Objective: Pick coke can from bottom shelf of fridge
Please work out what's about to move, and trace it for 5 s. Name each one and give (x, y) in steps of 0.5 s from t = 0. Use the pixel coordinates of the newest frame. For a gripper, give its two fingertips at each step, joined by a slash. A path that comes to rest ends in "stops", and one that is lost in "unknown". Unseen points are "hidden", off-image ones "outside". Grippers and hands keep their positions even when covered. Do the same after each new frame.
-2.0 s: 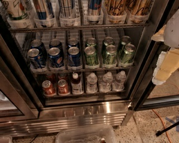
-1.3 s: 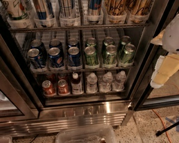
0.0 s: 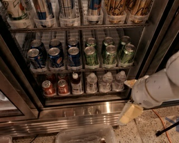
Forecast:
robot gripper: (124, 82)/(119, 123) (119, 89)/(114, 128) (118, 89)/(112, 128) (115, 91)/(107, 129) (107, 94)/(95, 131) (103, 97)/(85, 131) (98, 100)/(75, 132) (94, 97)/(70, 128) (93, 97)/(69, 127) (83, 98)/(57, 131) (78, 97)/(51, 126)

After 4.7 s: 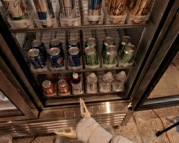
robot gripper: (80, 98)/(54, 131) (77, 96)/(50, 123) (76, 96)/(49, 120) (73, 96)/(45, 119) (68, 96)/(40, 117) (65, 95)/(37, 115) (65, 93)/(38, 112) (64, 92)/(40, 109) (60, 93)/(43, 105) (60, 93)/(43, 104) (61, 93)/(42, 106)

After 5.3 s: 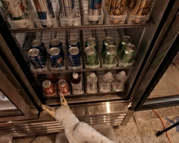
robot gripper: (61, 93)/(42, 105) (58, 92)/(43, 103) (56, 90)/(43, 100) (54, 89)/(43, 98) (54, 87)/(43, 96) (53, 84)/(42, 93) (52, 81)/(41, 90) (51, 82)/(41, 90) (51, 82)/(41, 90) (51, 81)/(41, 89) (50, 80)/(39, 89)

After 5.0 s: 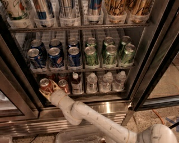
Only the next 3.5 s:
red coke can: (47, 86) (46, 87) (46, 89) (49, 94) (52, 99) (55, 103) (56, 106) (56, 109)
robot gripper: (50, 80)/(39, 89) (49, 80)/(39, 91) (49, 83)/(39, 94) (52, 87)/(43, 100) (55, 92)/(46, 106) (57, 97)/(49, 111) (59, 99)/(51, 115) (59, 103)/(50, 119)

